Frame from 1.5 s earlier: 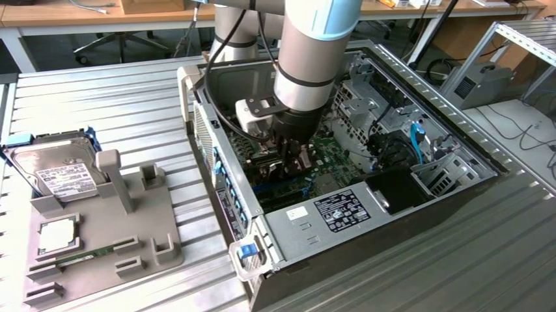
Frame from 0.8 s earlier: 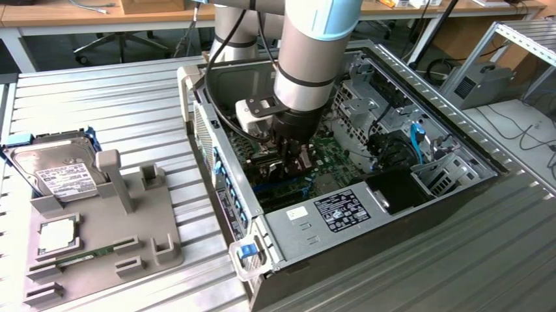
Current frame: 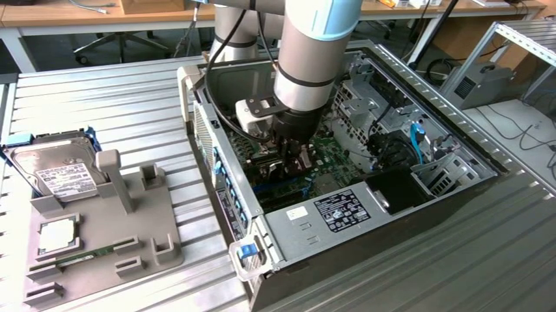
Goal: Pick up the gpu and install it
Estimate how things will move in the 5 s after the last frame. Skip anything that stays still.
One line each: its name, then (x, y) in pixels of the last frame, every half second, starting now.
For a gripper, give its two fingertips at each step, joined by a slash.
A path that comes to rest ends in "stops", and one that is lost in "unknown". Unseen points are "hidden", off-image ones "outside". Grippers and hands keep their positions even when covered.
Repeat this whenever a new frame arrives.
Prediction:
small dark graphics card: (281, 172) (282, 170) (282, 167) (282, 164) (283, 162) (283, 161) (283, 161) (283, 162) stops
gripper: (280, 165)/(284, 173) (280, 164)/(285, 174) (280, 160)/(286, 171) (282, 154)/(287, 165) (282, 153)/(287, 164) (282, 152)/(288, 163) (282, 152)/(288, 163) (282, 153)/(288, 163) stops

